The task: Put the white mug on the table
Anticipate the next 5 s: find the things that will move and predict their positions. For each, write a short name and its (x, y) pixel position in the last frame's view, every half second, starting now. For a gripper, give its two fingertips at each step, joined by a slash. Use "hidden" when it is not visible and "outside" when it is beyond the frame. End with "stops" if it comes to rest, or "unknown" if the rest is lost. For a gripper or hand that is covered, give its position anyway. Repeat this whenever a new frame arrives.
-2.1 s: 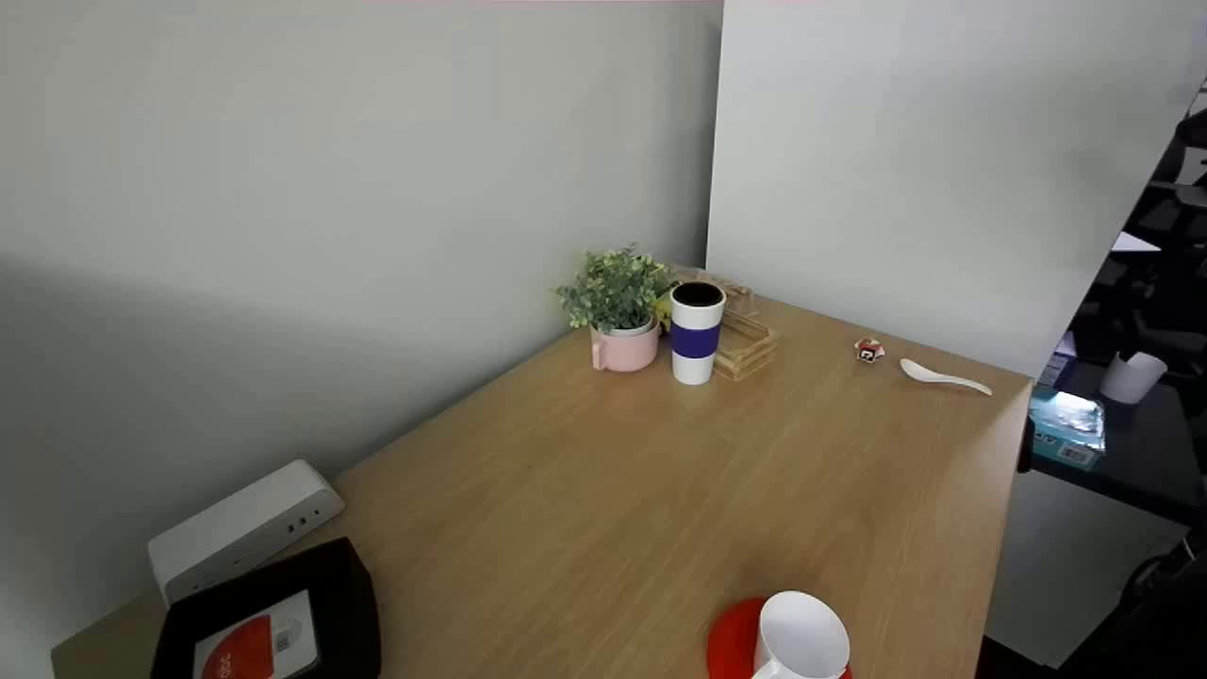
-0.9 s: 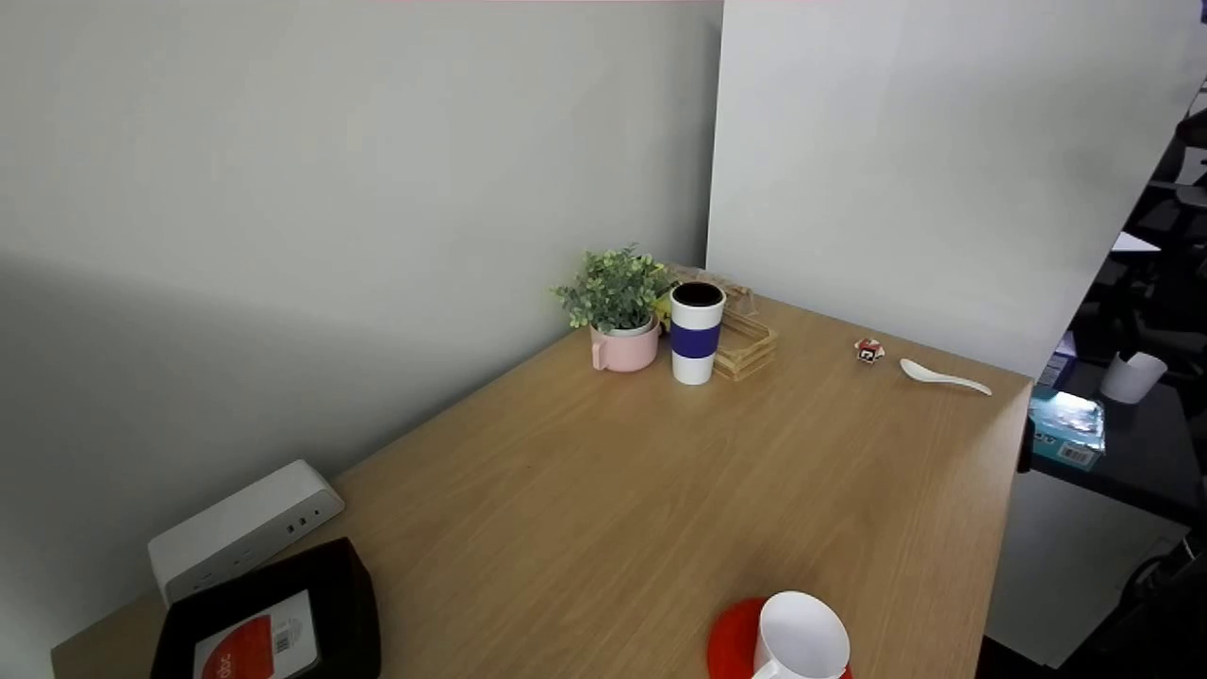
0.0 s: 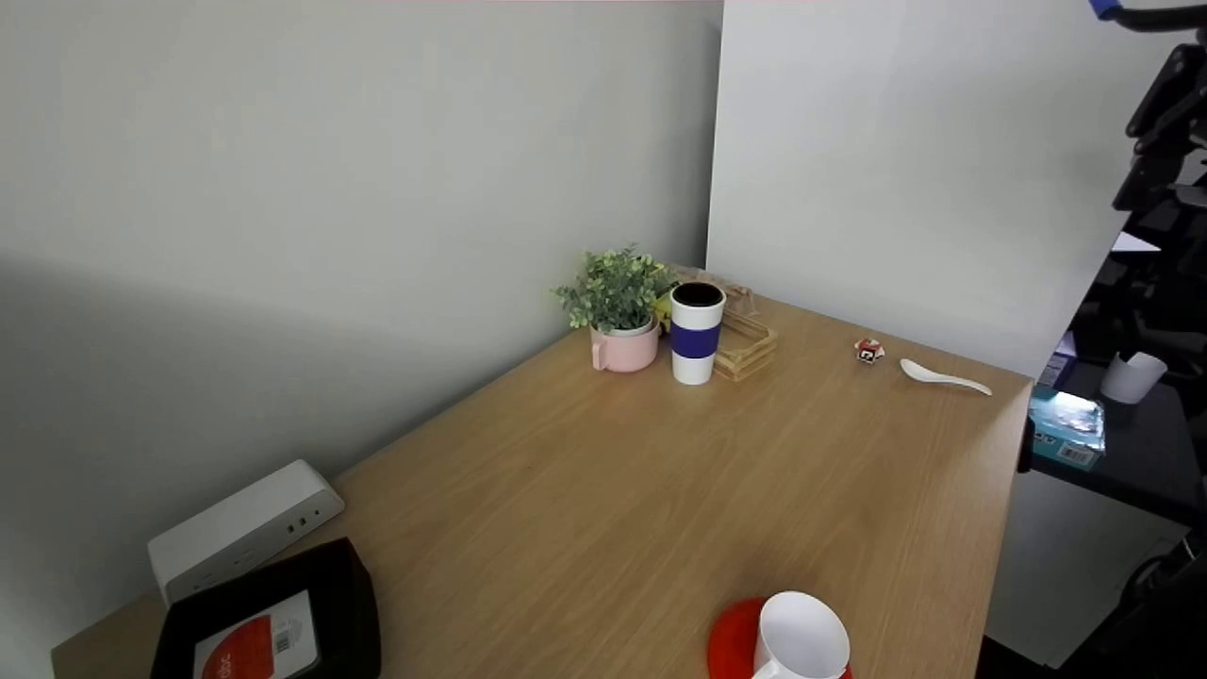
gripper: (1130, 206)/(1197, 265) (1098, 213)/(1200, 270) (1078, 206)/(1177, 260) (1021, 221)/(1129, 271) (932, 278)/(1024, 327) (919, 287)/(1008, 336) (901, 312)/(986, 360) (861, 371)/(942, 414) (857, 386)/(939, 426) (843, 407)/(924, 452) (801, 472)/(863, 533)

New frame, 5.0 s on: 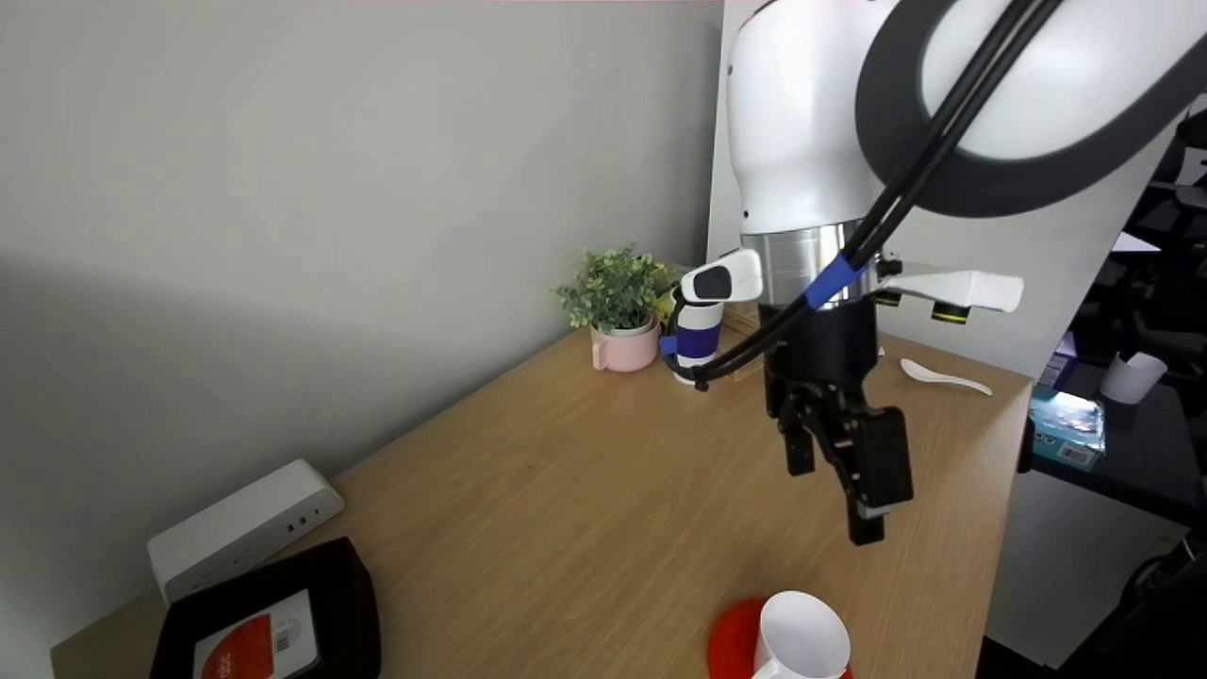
white mug: (800, 649) (800, 649) (800, 649) (800, 649) (800, 649) (800, 649) (800, 649) (800, 649) (799, 652) (796, 673) (800, 675)
gripper: (801, 472)/(863, 533) (784, 502)/(835, 567) (787, 508)/(837, 574) (791, 535)/(832, 601) (790, 559)/(821, 627) (779, 559)/(798, 627) (779, 561)/(797, 629) (783, 569)/(800, 640) (800, 625)/outside (805, 659)/(807, 676) outside

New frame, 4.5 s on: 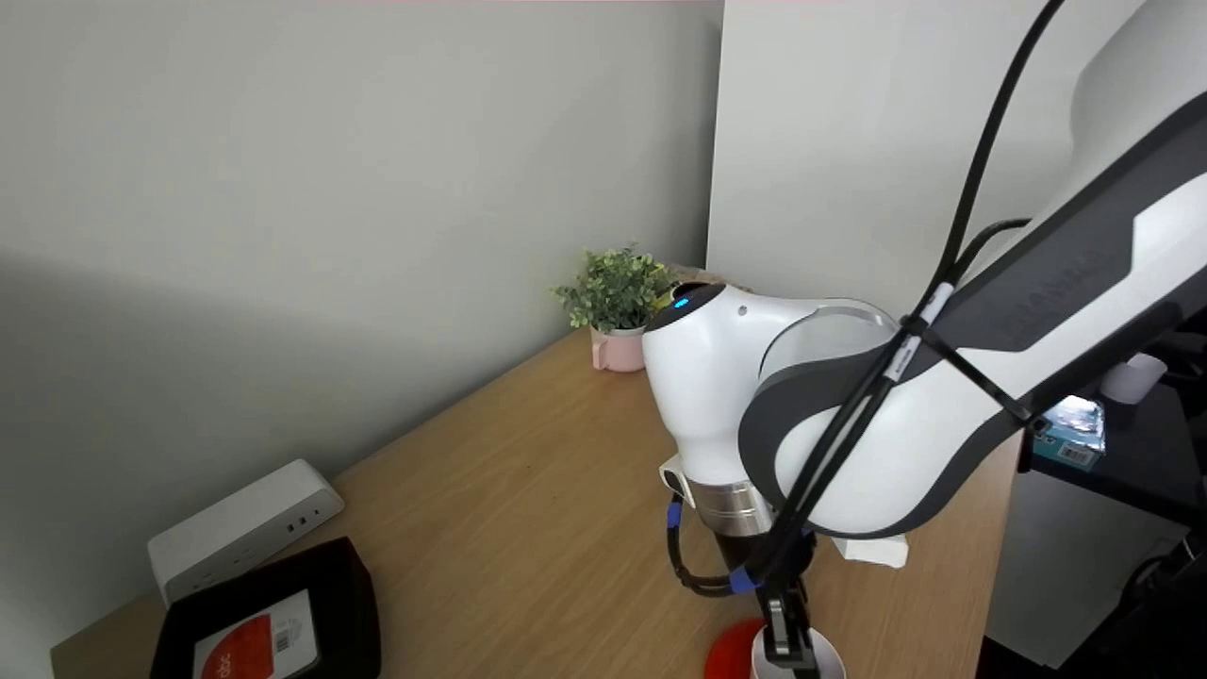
white mug: (796, 673) (799, 675) (803, 676) (811, 661) (830, 611) (848, 562) (848, 537) (831, 533) (812, 521) (803, 528) (798, 543)
gripper: (805, 657)/(807, 677) outside outside outside (866, 617)/(865, 619) (867, 542)/(867, 543) (865, 514)/(864, 515) (850, 526)/(849, 527) (837, 516)/(836, 517) (836, 518)/(829, 521) (846, 512)/(807, 530)

